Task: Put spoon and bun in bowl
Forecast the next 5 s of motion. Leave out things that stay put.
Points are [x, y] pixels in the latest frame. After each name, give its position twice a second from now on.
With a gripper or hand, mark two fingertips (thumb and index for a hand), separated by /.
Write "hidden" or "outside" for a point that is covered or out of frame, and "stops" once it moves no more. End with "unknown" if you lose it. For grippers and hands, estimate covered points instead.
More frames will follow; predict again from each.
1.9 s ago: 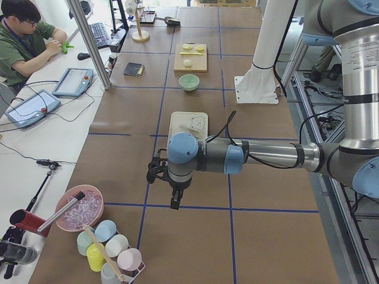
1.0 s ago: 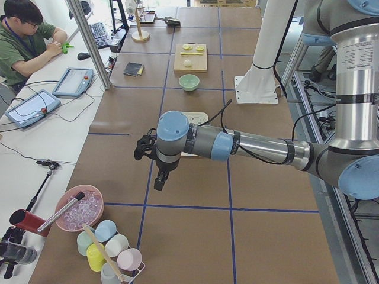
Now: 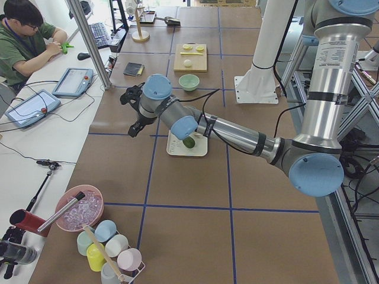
white spoon: [191, 130] [191, 130] [191, 130] [191, 130] [191, 130] [191, 128] [191, 118] [187, 96] [185, 87] stops
robot's left gripper: [136, 133]/[151, 120] [157, 124]/[169, 112] [172, 127]/[182, 118] [182, 130]/[191, 121] [185, 131]/[191, 125] [187, 130]/[189, 127] [185, 118]/[187, 116] [180, 94]/[180, 92] [185, 86]/[184, 84] [187, 88]/[185, 83] [180, 94]/[182, 83]
robot's right gripper: [184, 2]/outside [184, 3]/outside [184, 4]/outside [184, 5]/[181, 0] [184, 5]/[181, 0] [184, 5]/[181, 0] [184, 5]/[181, 0] [184, 5]/[181, 0] [184, 5]/[181, 0] [184, 5]/[181, 1] [182, 14]/[177, 9]

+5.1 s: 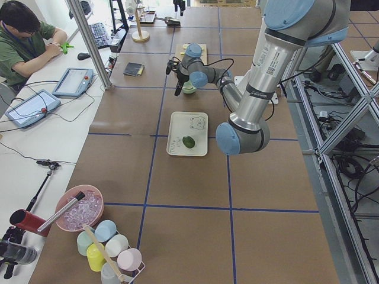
pale round bun: hidden hidden hidden [187, 63] [187, 63] [187, 63] [188, 67] [189, 76] [191, 85] stops
human hand on the right: [62, 44]/[61, 47] [62, 44]/[61, 47] [62, 44]/[61, 47] [62, 44]/[61, 47] [62, 44]/[61, 47] [62, 44]/[61, 47] [60, 47]/[59, 50] [56, 52]/[55, 56] [52, 58]/[51, 63] stops
robot's left gripper: [176, 96]/[179, 85] [151, 123]/[162, 113] [155, 175]/[164, 158] [165, 205]/[174, 186] [166, 209]/[175, 190] [166, 209]/[175, 190] [166, 208]/[175, 189] [166, 208]/[175, 189] [169, 210]/[178, 191] [172, 209]/[180, 189] [174, 203]/[180, 182]
robot's right gripper: [182, 16]/[176, 12] [180, 31]/[176, 26] [182, 43]/[179, 37] [187, 56]/[184, 49] [188, 64]/[185, 58] [186, 64]/[186, 62] [184, 66]/[184, 65] [186, 75]/[186, 74] [187, 77]/[186, 72] [174, 59]/[172, 52] [165, 33]/[162, 27]

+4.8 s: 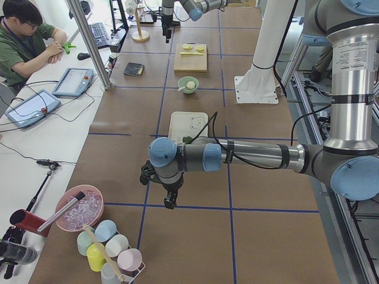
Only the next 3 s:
robot's right gripper: [167, 43]/[164, 36] [169, 17]/[165, 11] [186, 8]/[184, 3] [190, 7]/[189, 3] stops

